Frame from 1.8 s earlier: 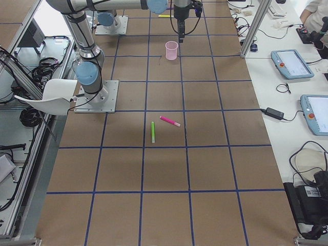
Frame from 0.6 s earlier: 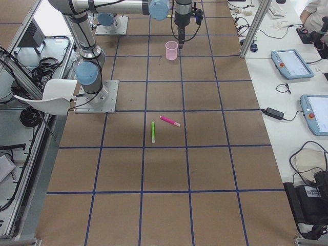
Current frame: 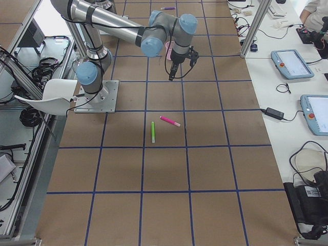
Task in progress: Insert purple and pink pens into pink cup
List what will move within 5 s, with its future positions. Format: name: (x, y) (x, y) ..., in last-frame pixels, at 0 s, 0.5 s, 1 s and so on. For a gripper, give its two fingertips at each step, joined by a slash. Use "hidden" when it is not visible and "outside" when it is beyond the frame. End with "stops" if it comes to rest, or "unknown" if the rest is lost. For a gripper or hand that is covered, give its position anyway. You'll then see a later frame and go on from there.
pink pen: (170, 121) (170, 121) (170, 121) (170, 121) (170, 121) (170, 121) (170, 121) (170, 121) (170, 121) (172, 102) (174, 81)
robot's left gripper: outside outside outside outside outside outside/(173, 1) (171, 0)/(173, 5) (171, 3)/(173, 8) (171, 5)/(173, 9) stops
robot's right gripper: (174, 69)/(171, 80) (170, 95)/(167, 105) (167, 105)/(164, 116) (166, 108)/(162, 119) (165, 111)/(161, 121) (164, 113)/(161, 121) (164, 114)/(161, 121) (164, 114)/(161, 121) (163, 116)/(161, 121) (162, 118)/(161, 120) (163, 95)/(162, 97)

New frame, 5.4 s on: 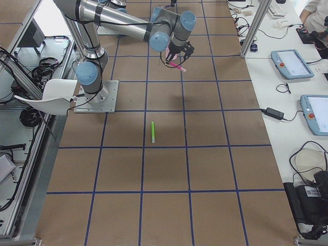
pink pen: (176, 66) hidden hidden hidden hidden (172, 48) stops
robot's left gripper: (172, 5)/(172, 6) (173, 0)/(173, 1) outside outside outside outside outside outside outside (195, 6)/(196, 7) (192, 17)/(193, 18)
robot's right gripper: (169, 60)/(167, 62) (171, 30)/(169, 32) (173, 25)/(171, 26) (171, 28)/(169, 29) (168, 29)/(166, 29) (166, 31)/(164, 32) (170, 36)/(163, 39) (178, 35)/(169, 43) (181, 38)/(177, 47) (185, 37)/(184, 46) (184, 39)/(183, 49)

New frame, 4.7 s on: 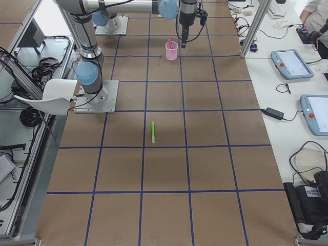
purple pen: hidden hidden (180, 37) (178, 39) (176, 43) (174, 46) (172, 50) stops
robot's left gripper: (194, 10)/(195, 11) (191, 22)/(192, 23) (187, 31)/(188, 32) (180, 36)/(182, 37) (179, 38)/(180, 39) (178, 40)/(179, 41) (177, 38)/(181, 42) (178, 33)/(183, 39) (183, 17)/(186, 25) outside/(183, 6) outside
robot's right gripper: (184, 38)/(183, 48) (183, 39)/(183, 48) (182, 38)/(184, 48) (182, 38)/(184, 47) (182, 38)/(184, 48) (182, 38)/(184, 48) (182, 38)/(184, 48) (183, 38)/(185, 48) (182, 36)/(184, 46) (182, 32)/(183, 43) (182, 31)/(184, 42)

